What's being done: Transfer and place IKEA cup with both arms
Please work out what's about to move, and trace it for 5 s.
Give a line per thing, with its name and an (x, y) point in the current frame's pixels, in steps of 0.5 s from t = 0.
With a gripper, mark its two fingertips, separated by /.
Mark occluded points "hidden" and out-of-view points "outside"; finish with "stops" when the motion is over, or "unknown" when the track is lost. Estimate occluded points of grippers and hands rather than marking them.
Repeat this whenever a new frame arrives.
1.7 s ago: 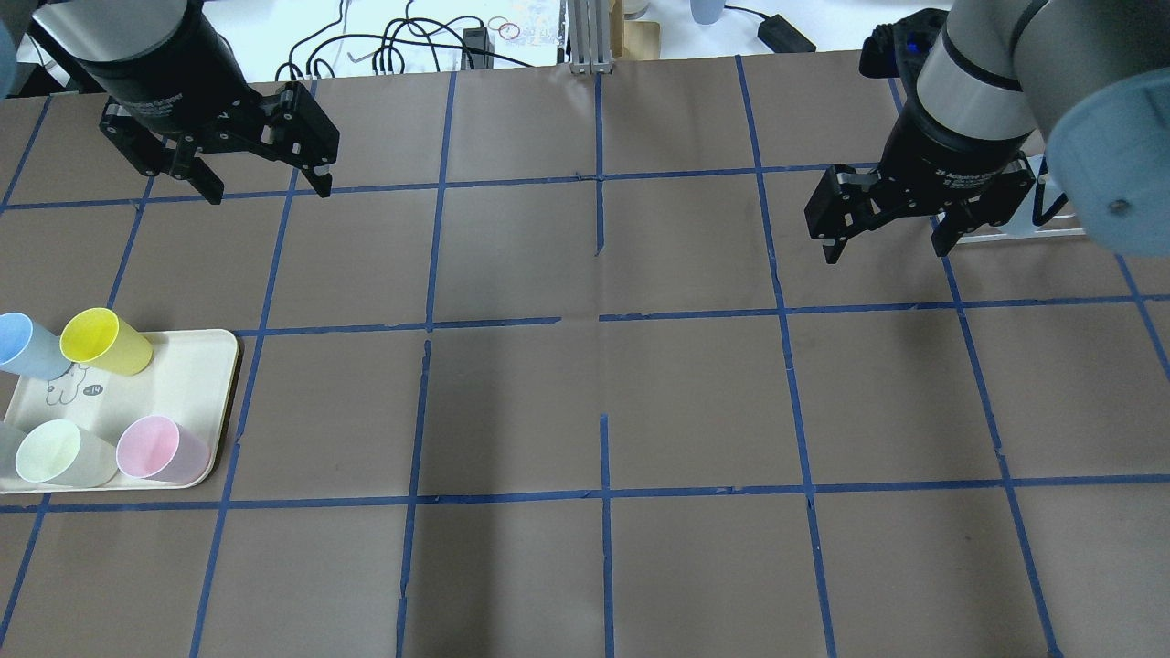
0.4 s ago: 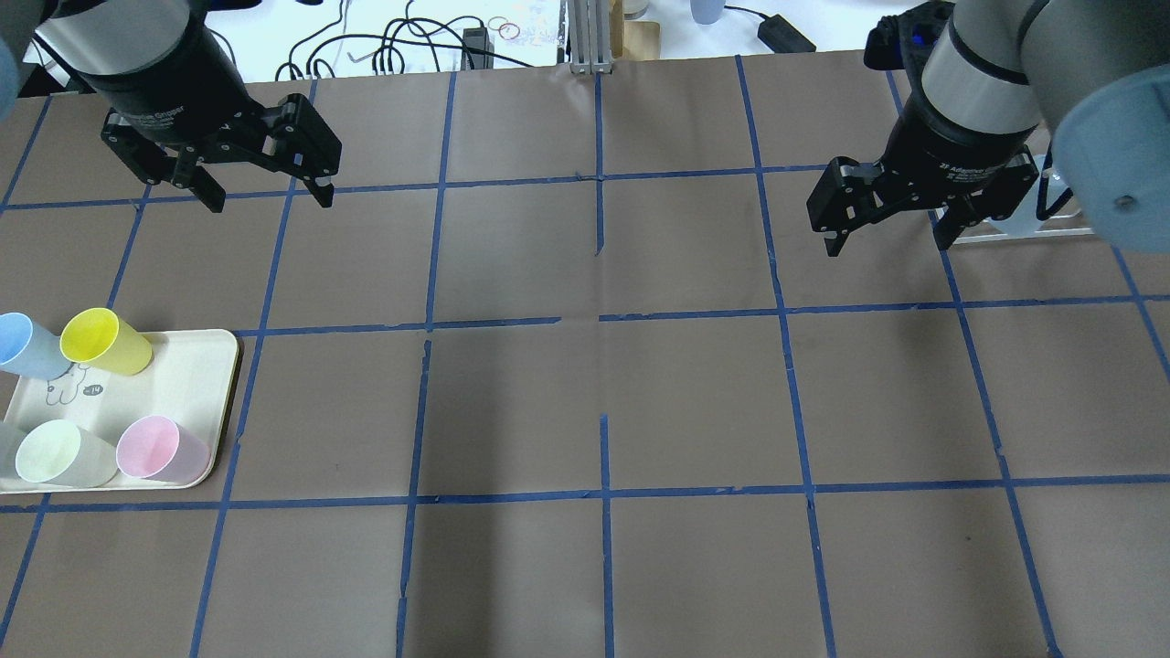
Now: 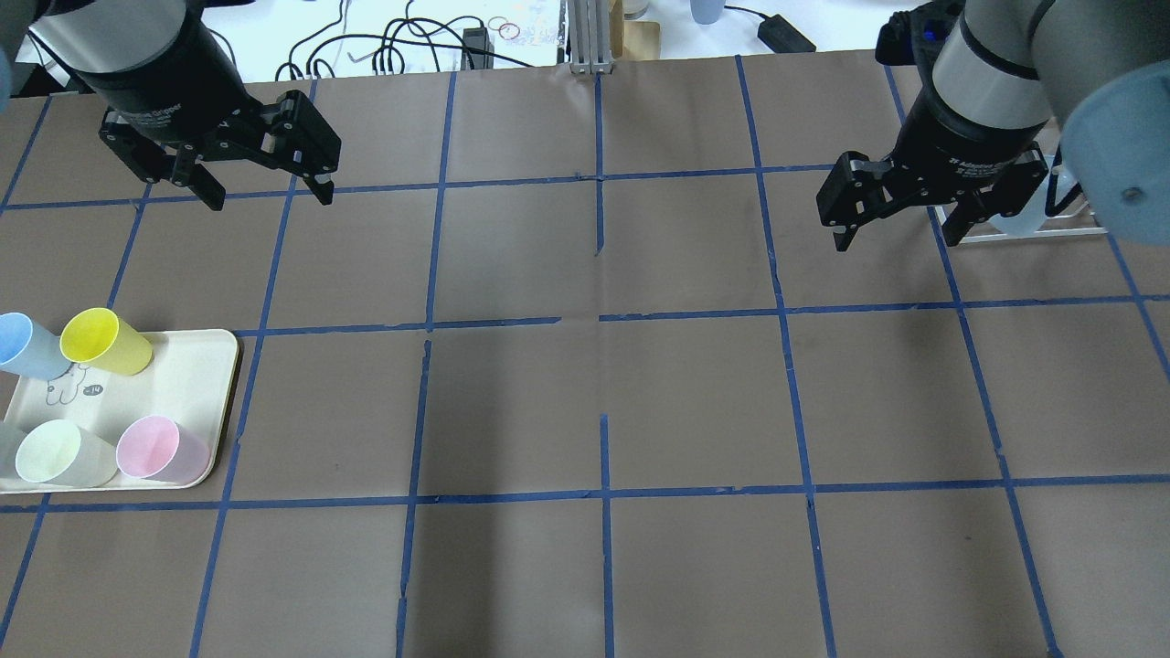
robot's right gripper: (844, 243)/(944, 239) (889, 232)/(989, 234) (980, 201)/(1075, 200) (1041, 185)/(1127, 170) (1045, 190)/(1122, 173) (1024, 190)/(1096, 175) (1016, 191)/(1087, 176) (1014, 193)/(1084, 178) (1015, 194)/(1075, 182) stops

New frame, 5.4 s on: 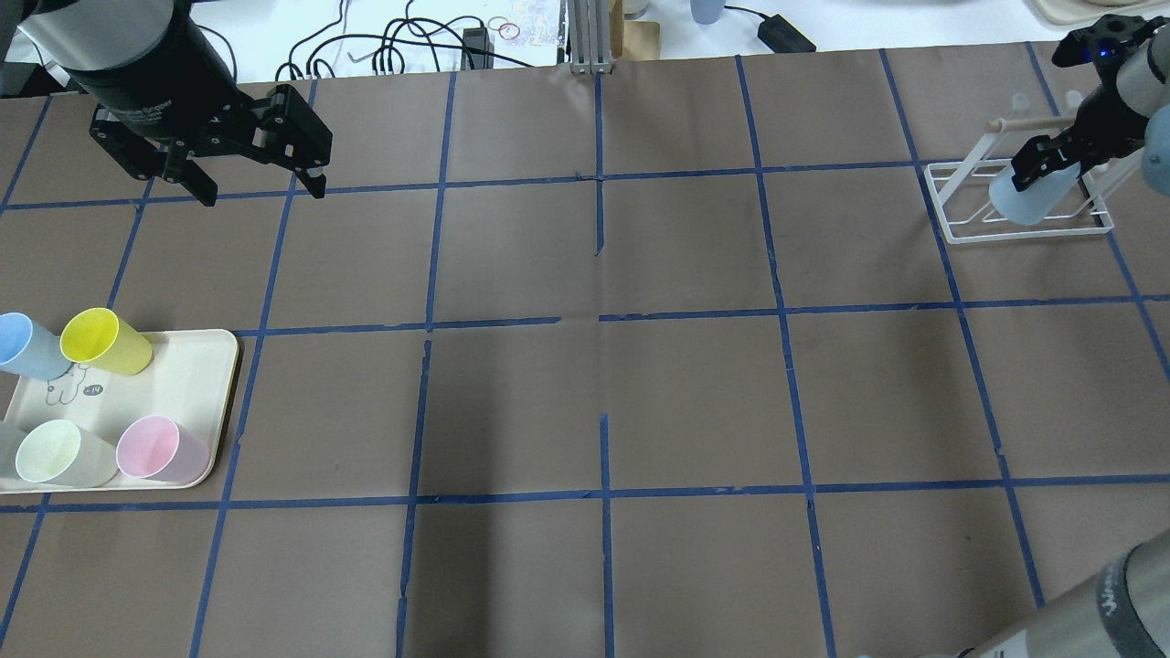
light blue cup: (1031, 190) (1067, 154) (1050, 136) (978, 125) (781, 119) (621, 57) (636, 34) (626, 50) (597, 68) stops
robot's left gripper: (218, 198)/(317, 191) (217, 200)/(317, 193) (213, 200)/(314, 193) (239, 204)/(335, 192) (289, 237)/(368, 201) (392, 223)/(418, 150) (454, 144)/(444, 54) (536, 149)/(529, 59) (566, 168)/(565, 73) (574, 171)/(576, 103) (573, 150)/(574, 86)
robot's right gripper: (1029, 174)/(1078, 163) (1056, 146)/(1110, 132) (1063, 121)/(1122, 105) (886, 121)/(939, 108) (701, 111)/(747, 126) (623, 22)/(653, 80) outside/(658, 68) (638, 19)/(637, 92) (604, 39)/(607, 111) stops

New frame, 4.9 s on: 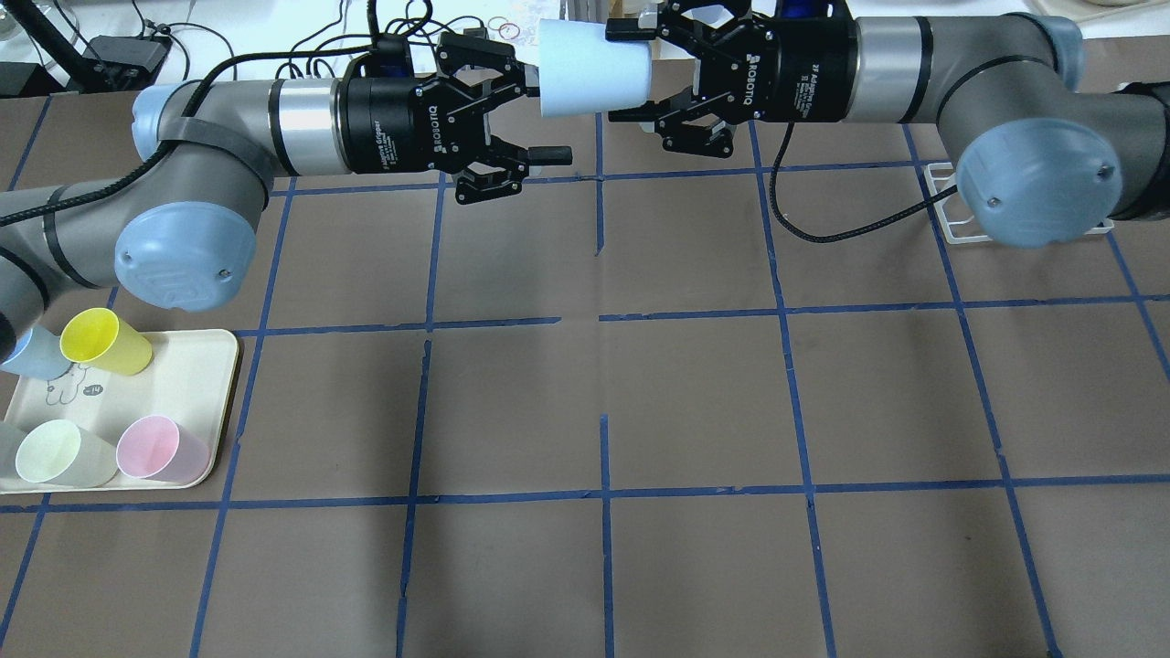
light blue cup: (594, 68) (594, 72) (591, 71) (589, 65) (567, 77) (496, 150) (351, 240) (190, 330) (161, 353) (172, 355) (180, 351)
robot's left gripper: (573, 152)/(574, 89) (576, 123)/(576, 94) (574, 106)/(574, 103) (573, 105)/(573, 102) (554, 99)/(554, 96) (479, 168)/(479, 166) (311, 257)/(313, 257) (160, 326)/(162, 326) (133, 349)/(134, 349) (143, 351)/(144, 351) (154, 347)/(155, 347)
robot's right gripper: (605, 37)/(608, 109) (605, 42)/(608, 114) (604, 44)/(607, 116) (622, 13)/(623, 120) outside/(691, 88) (743, 25)/(765, 118) (777, 108)/(838, 178) (801, 210)/(895, 240) (832, 246)/(936, 257) stops

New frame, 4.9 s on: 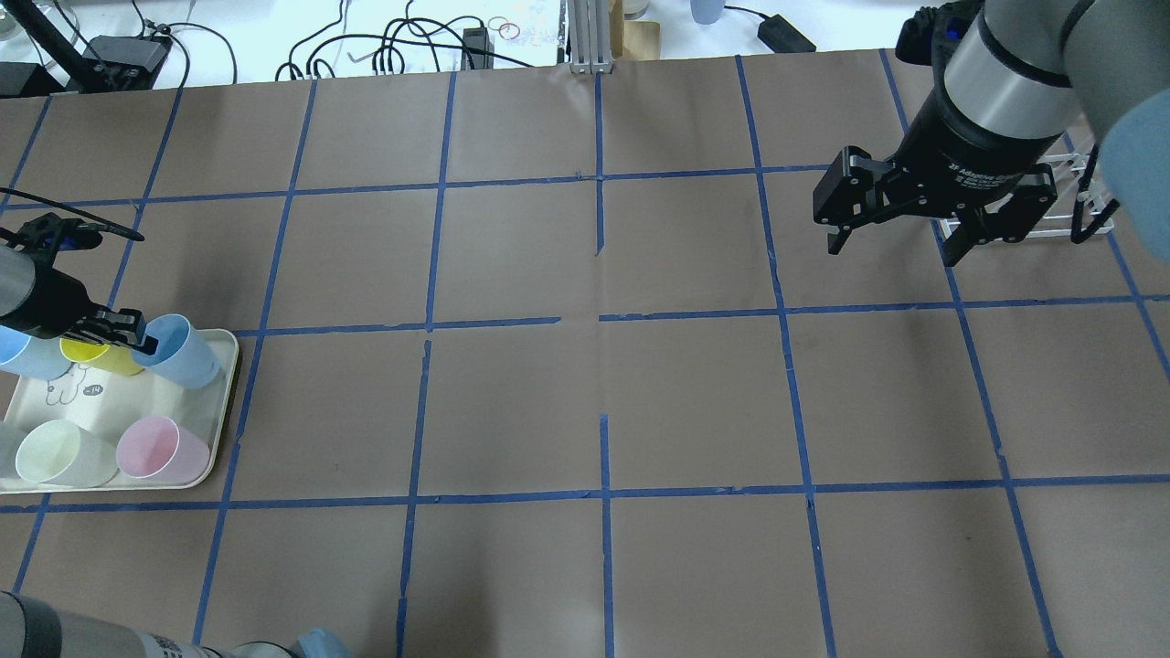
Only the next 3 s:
robot's left gripper: (152, 348)/(154, 348) (159, 345)/(160, 345) (149, 340)/(167, 341) (119, 322)/(175, 322) (131, 289)/(193, 289) (209, 238)/(290, 232) (239, 203)/(340, 194)

